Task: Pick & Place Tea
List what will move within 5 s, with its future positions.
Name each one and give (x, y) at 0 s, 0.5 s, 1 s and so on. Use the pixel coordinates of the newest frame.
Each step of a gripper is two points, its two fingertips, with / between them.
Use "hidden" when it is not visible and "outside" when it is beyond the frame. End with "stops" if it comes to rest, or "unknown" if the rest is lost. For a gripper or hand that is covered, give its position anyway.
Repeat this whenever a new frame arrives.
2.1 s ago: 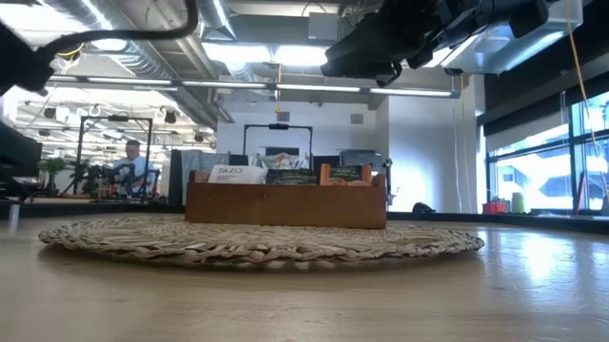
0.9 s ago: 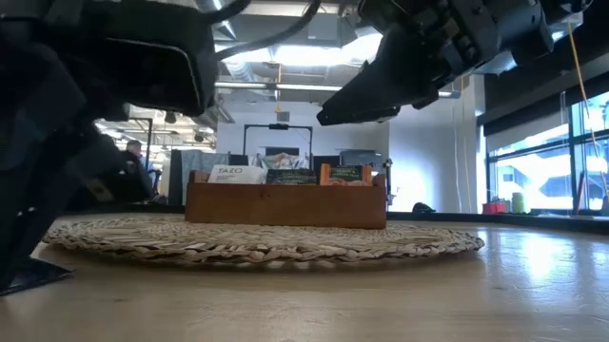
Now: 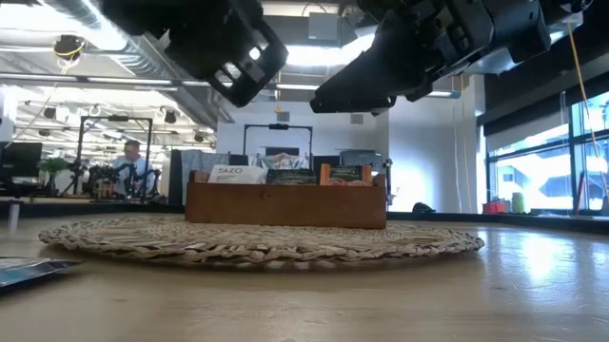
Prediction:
purple tea packet: (19, 272) (19, 272) (19, 272) (17, 270) (49, 278) (86, 285) (104, 286) (110, 286) (146, 293) (176, 300) (176, 300)
robot's left gripper: (248, 44)/outside (45, 177)/outside (41, 198)/outside outside (20, 275)/outside (121, 256)/(115, 232) (27, 209)/outside (60, 266)/(32, 257) (71, 300)/(51, 290) (73, 299)/(44, 286) (86, 295)/(59, 285)
robot's right gripper: (317, 99)/(312, 109) (317, 100)/(312, 109) (317, 100)/(312, 109) (317, 102)/(313, 111) (318, 103)/(316, 116) (325, 98)/(323, 119) (359, 48)/(344, 84) (338, 55)/(342, 101) (336, 142)/(359, 205) (267, 280)/(321, 318) (288, 294)/(343, 331)

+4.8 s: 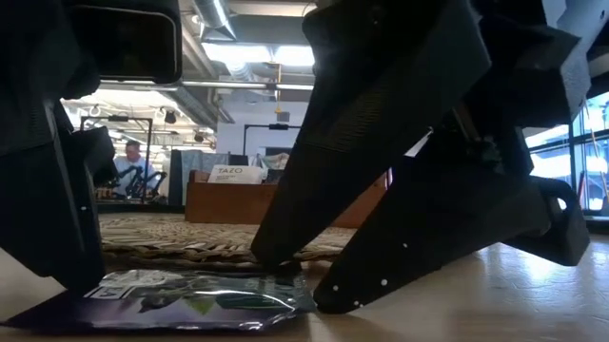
purple tea packet: (176, 300) (176, 300) (209, 298) (217, 296) (211, 283) (287, 138) (297, 86) (302, 139) (300, 167) (294, 183) (292, 189)
robot's left gripper: (79, 298)/(49, 287) (98, 290)/(73, 281) (138, 316)/(121, 312) (134, 320)/(114, 317) (129, 323)/(108, 320) (90, 236)/(31, 219) (77, 157)/(14, 134) (15, 213)/outside (45, 209)/(13, 210) (63, 204)/(36, 206) (53, 204)/(23, 206)
robot's right gripper: (286, 293)/(340, 328) (275, 278)/(332, 317) (255, 268)/(311, 308) (266, 282)/(320, 317) (293, 285)/(308, 295) (320, 105)/(322, 107) (312, 72)/(312, 73) (313, 125)/(313, 125) (309, 154)/(309, 154) (305, 152)/(304, 154) (308, 118)/(306, 124)

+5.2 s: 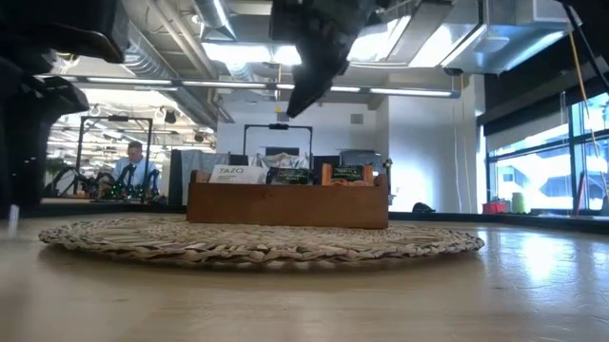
robot's left gripper: (32, 205)/outside (24, 204)/outside (33, 205)/(7, 209) outside outside outside outside outside (59, 291)/(29, 282) outside outside
robot's right gripper: (294, 112)/(293, 118) (296, 166)/(296, 167) (290, 169)/(290, 169) (285, 108)/(282, 113) (301, 138)/(300, 139) (298, 131)/(297, 134) (305, 119)/(302, 123) (323, 103)/(316, 111) (360, 129)/(350, 137) (310, 102)/(312, 125) outside/(273, 42)

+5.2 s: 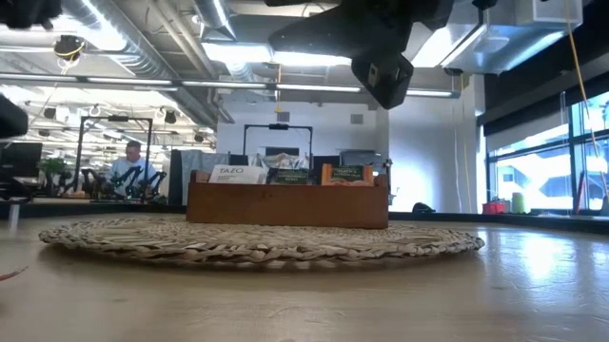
orange tea packet: (4, 276) (15, 270) (32, 268) (56, 271) (71, 272) (87, 272) (90, 262) (148, 220) (249, 163) (350, 105) (353, 125)
robot's left gripper: outside outside outside (14, 294)/outside (18, 318)/outside (32, 312)/outside (34, 311)/outside (29, 312)/outside outside (78, 108)/(16, 56) (156, 158)/(147, 139)
robot's right gripper: (266, 7)/(273, 46) (266, 8)/(273, 47) (269, 167)/(291, 207) (238, 112)/(274, 185) (244, 78)/(307, 197) (155, 134)/(246, 262) (119, 188)/(188, 271) (161, 247)/(185, 273) (202, 240)/(204, 242) (381, 88)/(381, 88) (379, 100)/(379, 100)

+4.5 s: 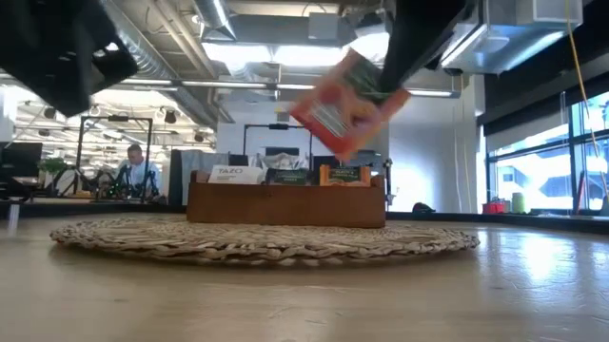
orange tea packet: (350, 105) (353, 125) (356, 144) (357, 156) (353, 156) (347, 160) (348, 172) (348, 185) stops
robot's left gripper: (78, 108)/(16, 56) (156, 158)/(147, 139) (138, 185)/(133, 177) (143, 184)/(137, 177) (145, 184)/(140, 176) (155, 183)/(151, 177) (155, 183)/(151, 177) (152, 183)/(146, 176) (143, 179)/(134, 173) (145, 178)/(137, 173) (147, 178)/(139, 173)
robot's right gripper: (381, 88)/(381, 88) (379, 100)/(379, 100) (380, 143)/(380, 143) (376, 144)/(375, 144) (370, 144)/(370, 144) (363, 144)/(363, 144) (366, 143)/(363, 144) (332, 146)/(331, 147) (350, 176)/(348, 177) (348, 176)/(346, 178) (353, 192)/(350, 193)

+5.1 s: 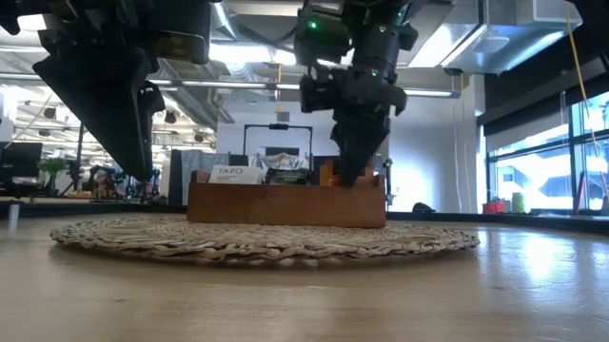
robot's left gripper: (148, 178)/(139, 173) (148, 178)/(140, 173) (152, 177)/(145, 173) (151, 177)/(144, 173) (149, 177)/(141, 172) (173, 158)/(166, 158) (163, 0)/outside (143, 10)/outside (152, 69)/(138, 51) (156, 72)/(143, 56) (159, 77)/(147, 64)
robot's right gripper: (349, 187)/(346, 188) (343, 174)/(342, 171) (342, 180)/(341, 175) (342, 188)/(342, 184) (345, 178)/(344, 176) (356, 114)/(355, 116) (456, 33)/(443, 49) (516, 26)/(497, 44) (505, 63)/(491, 77) (512, 66)/(498, 77) (501, 73)/(489, 79)

